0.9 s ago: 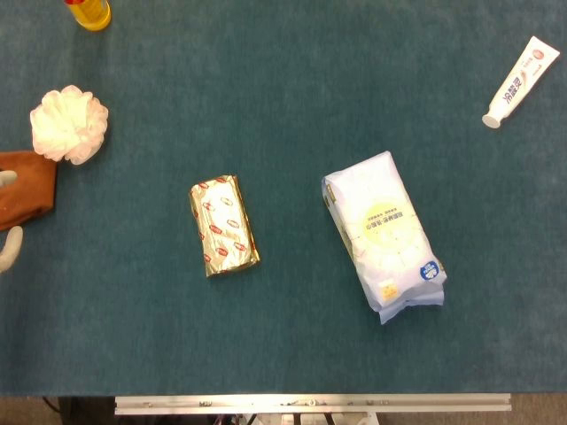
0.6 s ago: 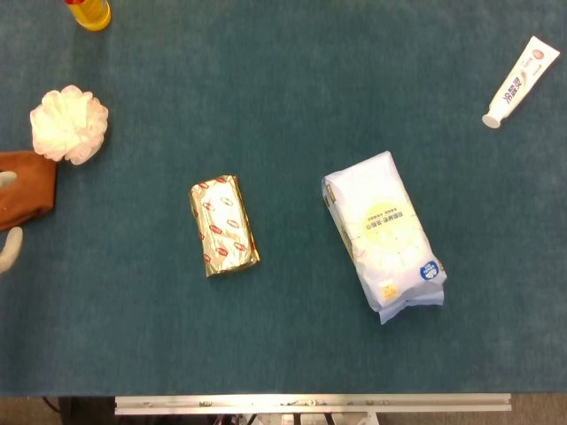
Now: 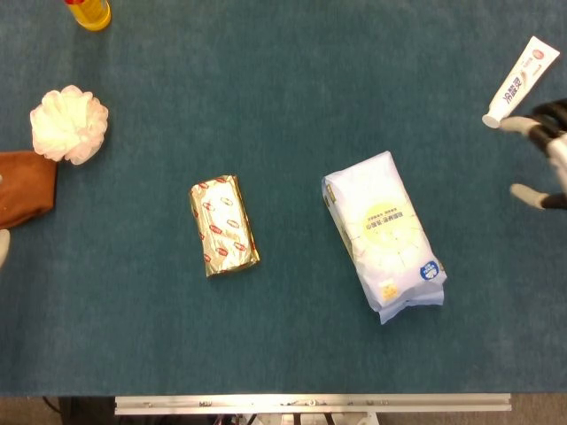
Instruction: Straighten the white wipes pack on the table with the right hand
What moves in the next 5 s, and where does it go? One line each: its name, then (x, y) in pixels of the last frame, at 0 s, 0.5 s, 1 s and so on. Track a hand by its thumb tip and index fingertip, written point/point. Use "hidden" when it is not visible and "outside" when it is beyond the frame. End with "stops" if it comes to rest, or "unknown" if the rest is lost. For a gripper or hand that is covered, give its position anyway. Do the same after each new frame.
right robot hand: (512, 189)/(501, 124) (437, 182)/(404, 131) (399, 179)/(363, 140) (398, 175)/(374, 157) (411, 171)/(390, 148) (425, 176)/(391, 133) (420, 181)/(400, 164) (427, 171)/(409, 151) (429, 179)/(400, 142) (425, 185)/(396, 151) (427, 170)/(409, 150)

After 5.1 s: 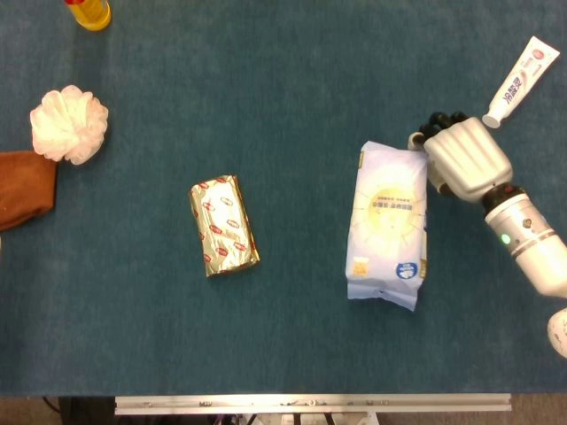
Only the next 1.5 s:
right robot hand: (428, 166)/(413, 149) (429, 161)/(414, 144) (432, 169)/(403, 126) (494, 176)/(471, 104)

